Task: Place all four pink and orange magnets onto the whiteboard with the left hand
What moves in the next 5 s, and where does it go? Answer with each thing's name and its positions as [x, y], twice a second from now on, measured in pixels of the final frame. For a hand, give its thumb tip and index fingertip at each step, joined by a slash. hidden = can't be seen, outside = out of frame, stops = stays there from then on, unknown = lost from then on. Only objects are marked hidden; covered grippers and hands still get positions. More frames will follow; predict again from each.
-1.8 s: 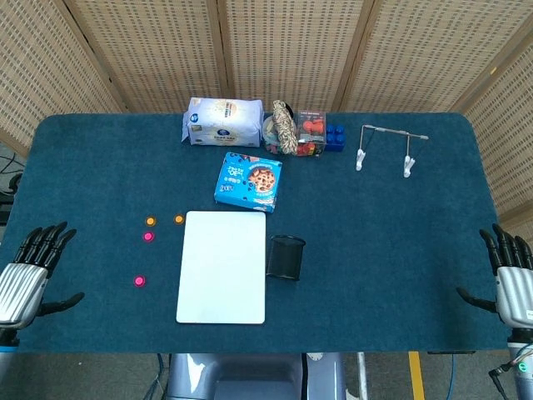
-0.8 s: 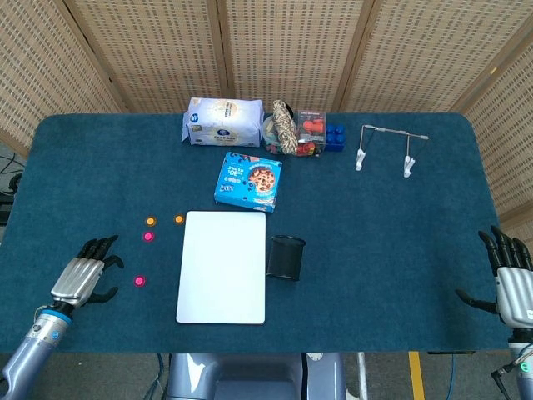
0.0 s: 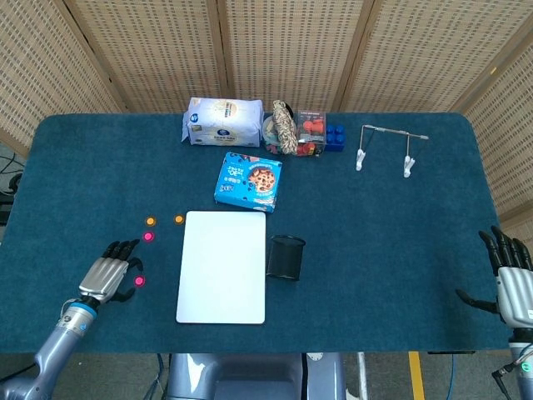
pink round magnet: [139, 281] [139, 281] [138, 283] [167, 289] [203, 295] [207, 297] stops
orange round magnet: [179, 219] [179, 219] [179, 219] [179, 219] [179, 219] hidden [179, 219] [179, 219] [178, 221] [183, 221] [207, 246]
left robot hand: [134, 290]/[141, 270] [138, 291]/[143, 272] [138, 290]/[141, 276] [165, 296]/[170, 280] [199, 303]/[207, 285] [177, 252]/[187, 223] [171, 230]/[175, 211] [177, 229]/[179, 212] [177, 228]/[178, 215] [182, 227]/[184, 216] [202, 253]/[205, 237]

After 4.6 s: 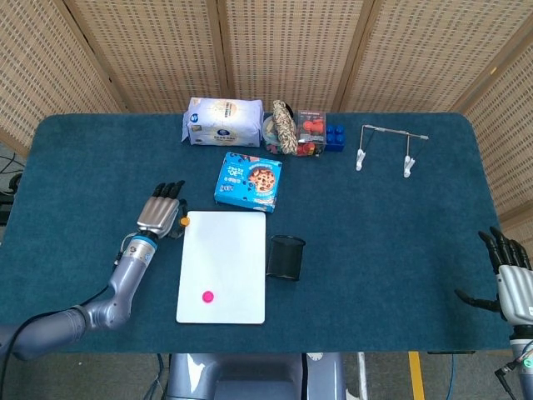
orange round magnet: [184, 221] [213, 252] [236, 277] stops
pink round magnet: hidden hidden [148, 237] hidden [148, 237] [148, 237] [147, 238] [152, 238] [175, 256] [191, 270] [191, 270]
left robot hand: [183, 227]/[185, 216] [206, 259]/[210, 243] [214, 278]/[221, 257] [160, 249]/[168, 227] [133, 248]/[138, 228] [145, 246]/[149, 228] [147, 246]/[150, 231] [152, 245]/[155, 231] [174, 263]/[178, 248] [179, 265]/[188, 236] [155, 241]/[162, 210]

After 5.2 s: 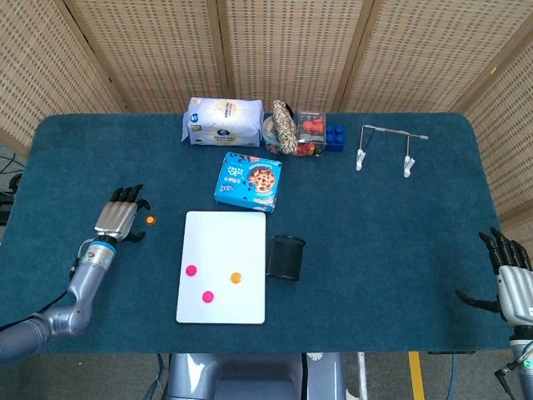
orange round magnet: [151, 220] [151, 220] [151, 220] [151, 220] [151, 221] [179, 228] [209, 243] [216, 252] stops
left robot hand: [145, 233]/[149, 209] [147, 225]/[151, 210] [147, 227]/[150, 212] [147, 227]/[150, 214] [150, 228]/[151, 216] [177, 235]/[180, 222] [206, 249]/[211, 236] [212, 257]/[217, 246] [212, 257]/[217, 245] [214, 257]/[219, 243] [215, 255]/[223, 233]

